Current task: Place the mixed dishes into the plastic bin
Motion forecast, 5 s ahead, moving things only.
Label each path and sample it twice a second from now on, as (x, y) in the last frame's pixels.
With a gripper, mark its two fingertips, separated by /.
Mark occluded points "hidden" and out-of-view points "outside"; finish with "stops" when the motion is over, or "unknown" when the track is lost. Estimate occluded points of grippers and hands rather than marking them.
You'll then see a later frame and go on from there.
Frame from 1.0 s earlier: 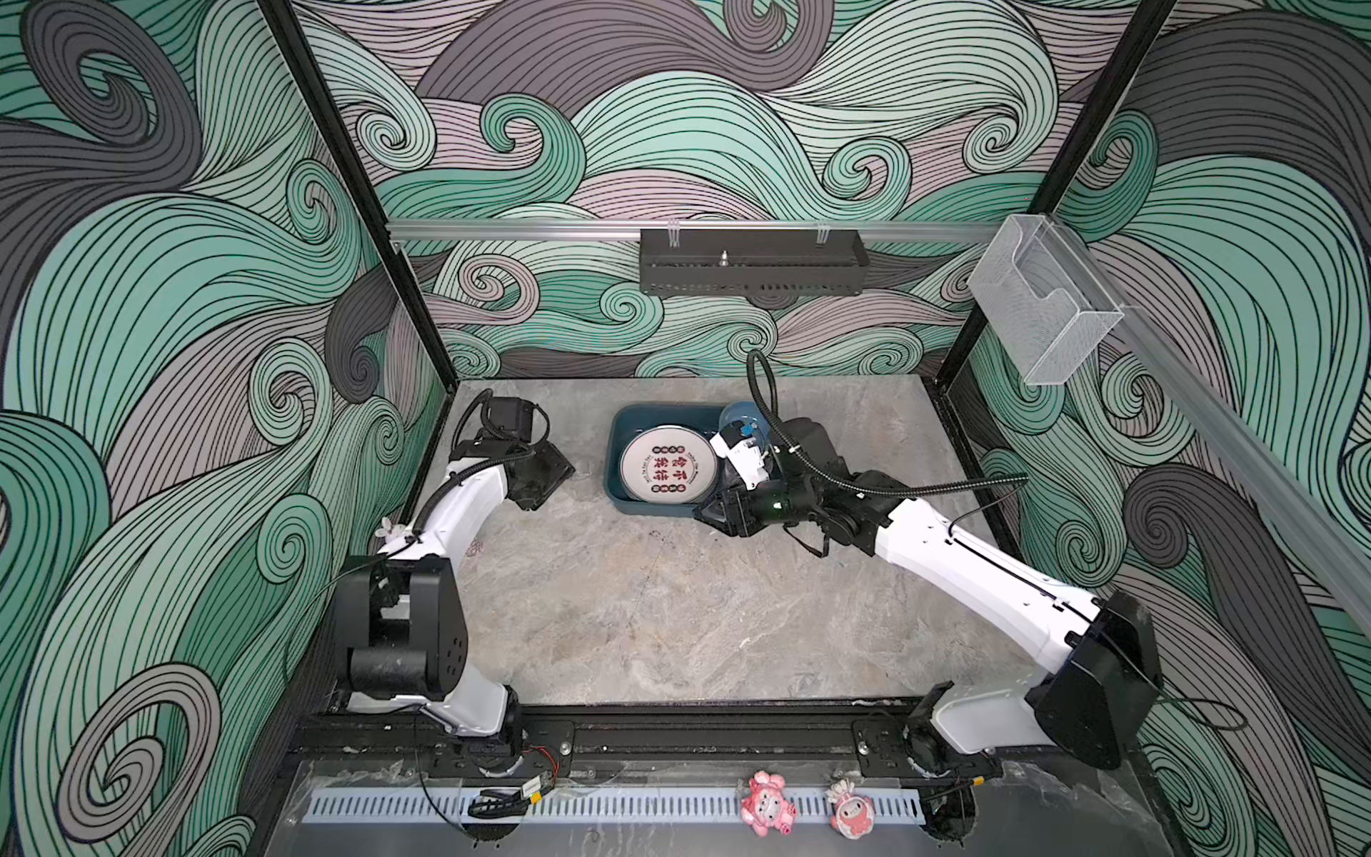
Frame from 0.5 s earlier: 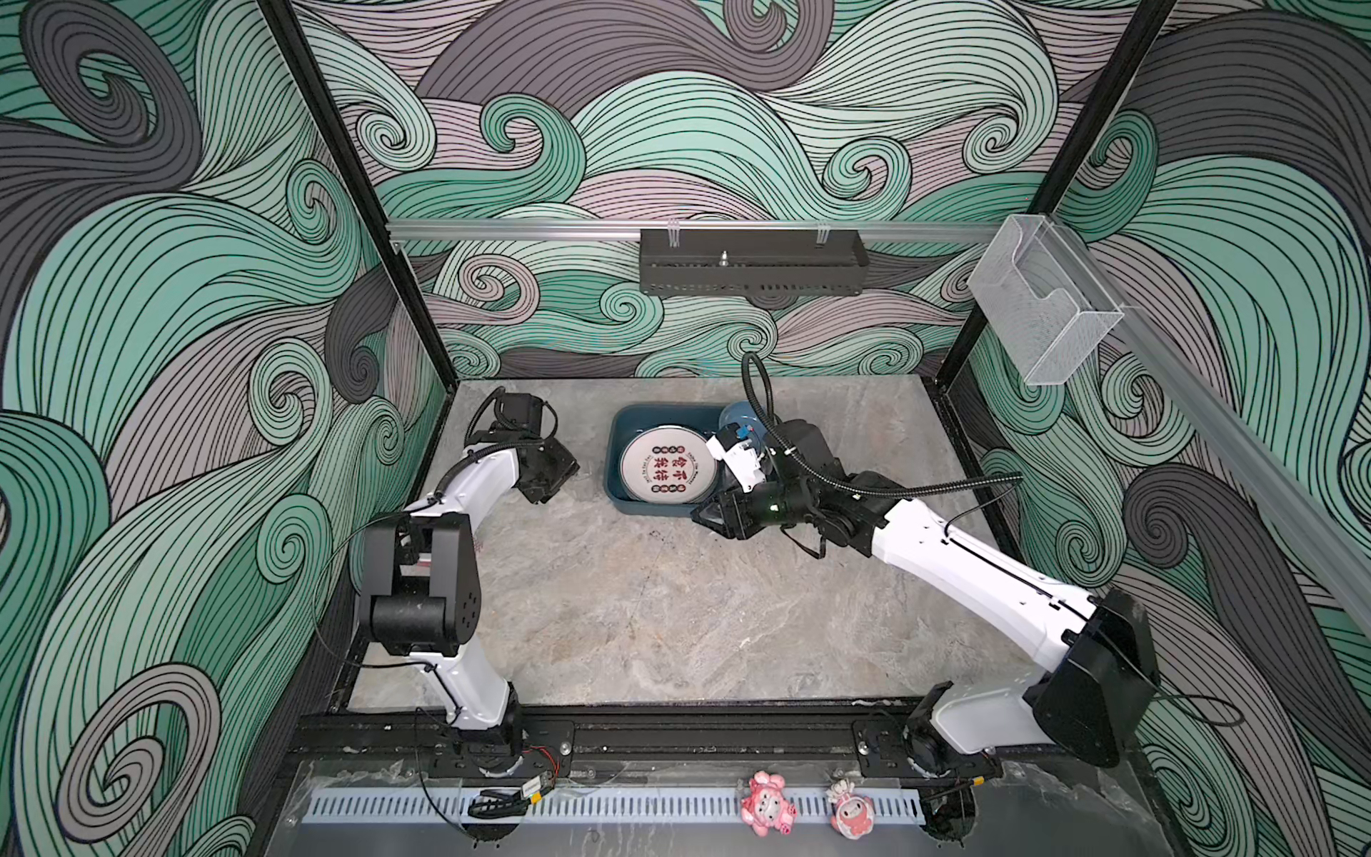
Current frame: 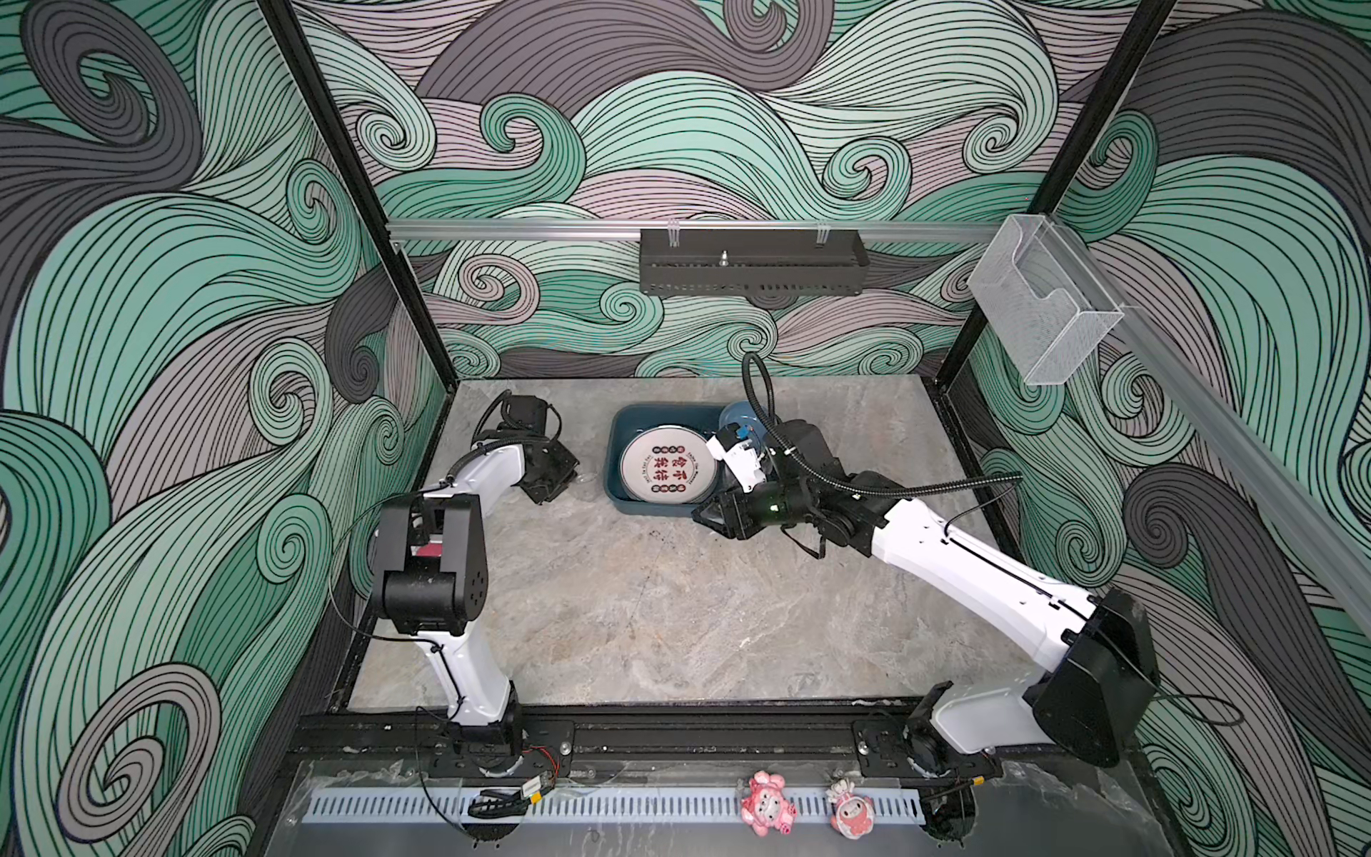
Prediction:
clear plastic cup: hidden hidden (580, 469) (601, 468) (649, 450) (697, 433) (728, 435) (737, 443) (741, 452) stops
robot's left gripper: (564, 480)/(570, 474) (561, 485)/(561, 485) (556, 477)/(557, 477) (572, 480)/(572, 480) (629, 461)/(630, 461) (674, 442)/(674, 442) (706, 442)/(707, 441) (715, 451)/(715, 450) stops
robot's right gripper: (693, 516)/(706, 509) (696, 523)/(708, 516) (705, 523)/(719, 516) (730, 528)/(745, 521) (764, 517)/(786, 510) (789, 506)/(812, 503) stops

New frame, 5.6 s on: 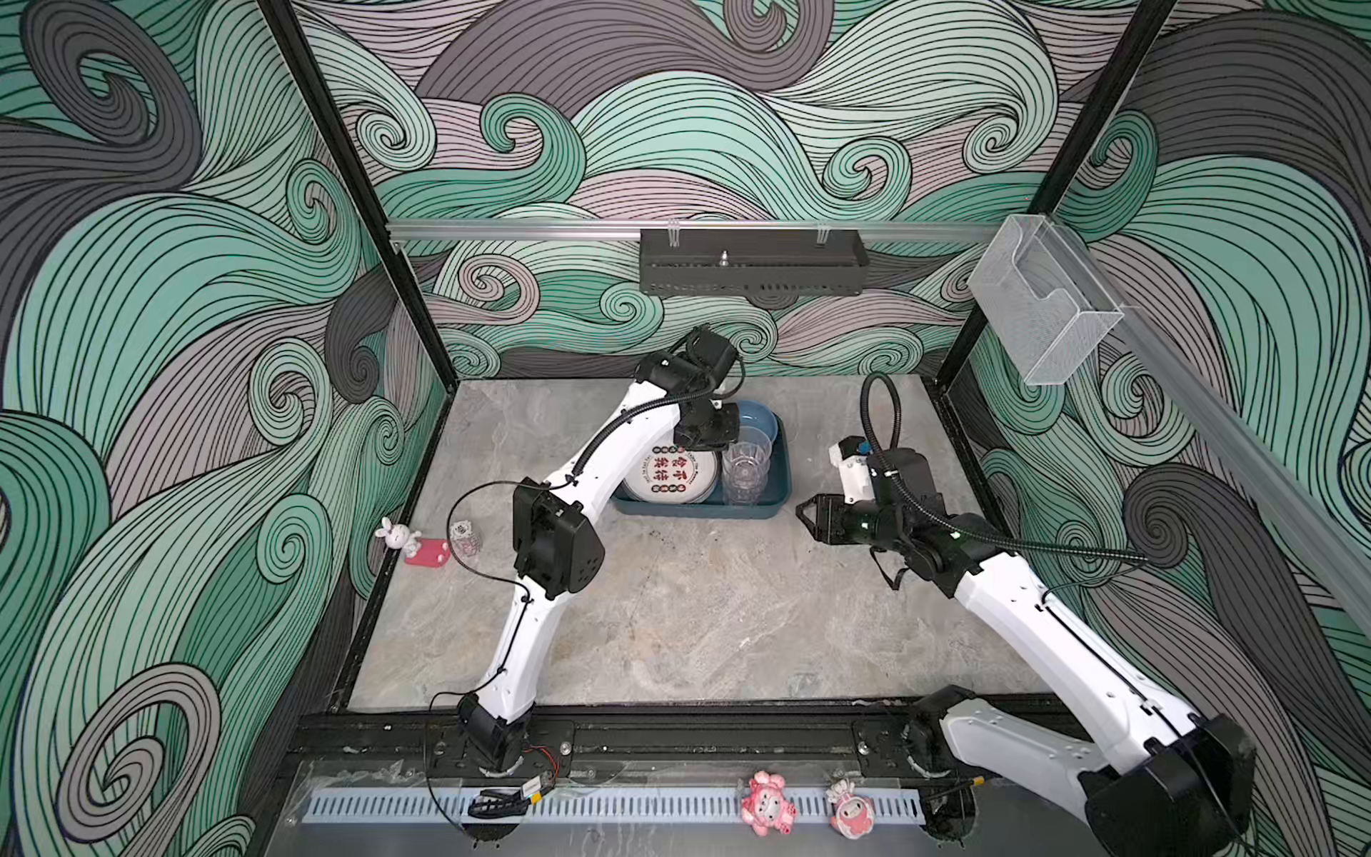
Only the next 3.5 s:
robot's left gripper: (719, 446)/(728, 445) (716, 439)/(732, 438) (674, 448)/(702, 446) (561, 474)/(611, 460) (474, 485)/(525, 467) (475, 510)/(519, 498) (482, 503)/(532, 491) unknown
robot's right gripper: (797, 511)/(820, 511) (796, 511)/(818, 511) (795, 509)/(822, 509) (794, 489)/(844, 494) (856, 465)/(913, 473) (885, 489)/(939, 501) (861, 495)/(912, 501) unknown

